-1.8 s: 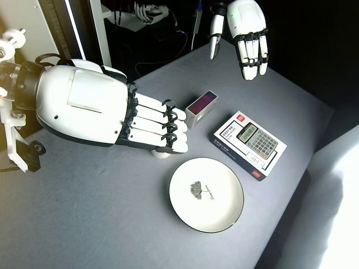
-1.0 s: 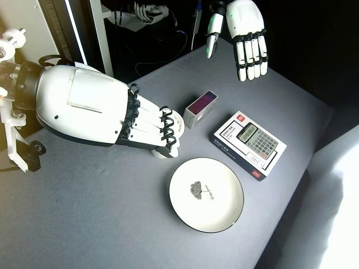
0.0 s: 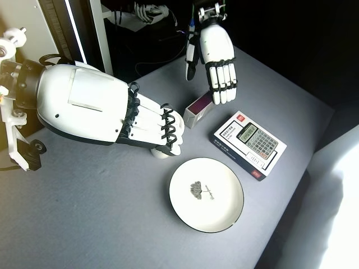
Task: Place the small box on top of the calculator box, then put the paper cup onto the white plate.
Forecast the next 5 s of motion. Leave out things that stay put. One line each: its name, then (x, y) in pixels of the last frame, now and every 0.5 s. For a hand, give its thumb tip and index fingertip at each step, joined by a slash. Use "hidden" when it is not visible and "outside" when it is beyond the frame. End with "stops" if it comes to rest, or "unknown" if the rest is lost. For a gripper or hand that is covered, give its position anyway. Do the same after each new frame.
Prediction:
small white box with purple side: (200, 109) (200, 109) (196, 107) (193, 104) (193, 104) (210, 109) (227, 114) (238, 122) (245, 128) (243, 131) (243, 132)
left robot hand: (123, 98)/(174, 118) (123, 98)/(171, 118) (123, 98)/(170, 118) (123, 98)/(169, 119) (123, 98)/(169, 119) (123, 98)/(169, 119) (123, 98)/(169, 118) (123, 97)/(172, 118) (123, 98)/(169, 118) (123, 98)/(169, 118) (131, 96)/(180, 112)
right robot hand: (188, 80)/(217, 104) (194, 87)/(215, 112) (193, 89)/(210, 111) (192, 92)/(205, 111) (195, 95)/(205, 111) (214, 98)/(224, 115) (232, 101)/(242, 119) (245, 109)/(254, 128) (250, 115)/(259, 133) (241, 120)/(263, 146) (231, 111)/(266, 140)

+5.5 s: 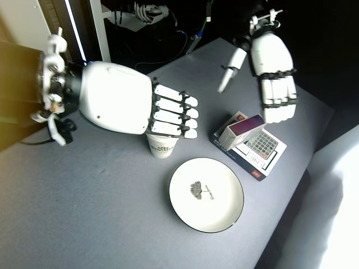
white paper cup with lid: (164, 133) (164, 133) (164, 133) (164, 133) (164, 133) (162, 132) (158, 130) (156, 127) hidden hidden hidden
left robot hand: (144, 93)/(197, 103) (156, 101)/(205, 102) (154, 111)/(203, 108) (153, 114)/(202, 112) (153, 116)/(200, 116) (154, 118)/(193, 118) (156, 117)/(183, 118) (169, 121)/(200, 124) (205, 136)/(242, 140) (210, 152)/(248, 157) (206, 160)/(241, 167)
right robot hand: (220, 92)/(269, 123) (193, 71)/(228, 101) (180, 58)/(209, 88) (176, 56)/(202, 87) (174, 56)/(198, 87) (173, 56)/(197, 87) (175, 56)/(198, 88) (176, 57)/(198, 89) (177, 57)/(200, 89) (179, 59)/(199, 89) (181, 61)/(201, 91)

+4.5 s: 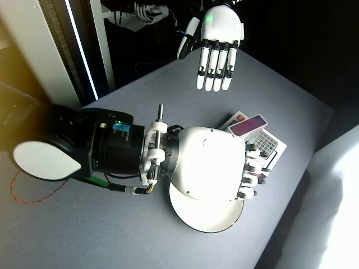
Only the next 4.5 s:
left robot hand: (210, 152)/(248, 157) (206, 160)/(241, 167) (204, 163)/(238, 172) (202, 161)/(246, 176) (202, 156)/(253, 178) (206, 143)/(258, 179) (210, 124)/(266, 177) (187, 104)/(259, 155) (143, 99)/(209, 138) (121, 106)/(166, 136)
right robot hand: (179, 59)/(199, 89) (181, 61)/(201, 91) (181, 62)/(200, 92) (182, 63)/(200, 92) (181, 62)/(200, 92) (180, 62)/(199, 91) (180, 62)/(198, 91) (181, 62)/(198, 91) (182, 62)/(198, 89) (185, 64)/(197, 86)

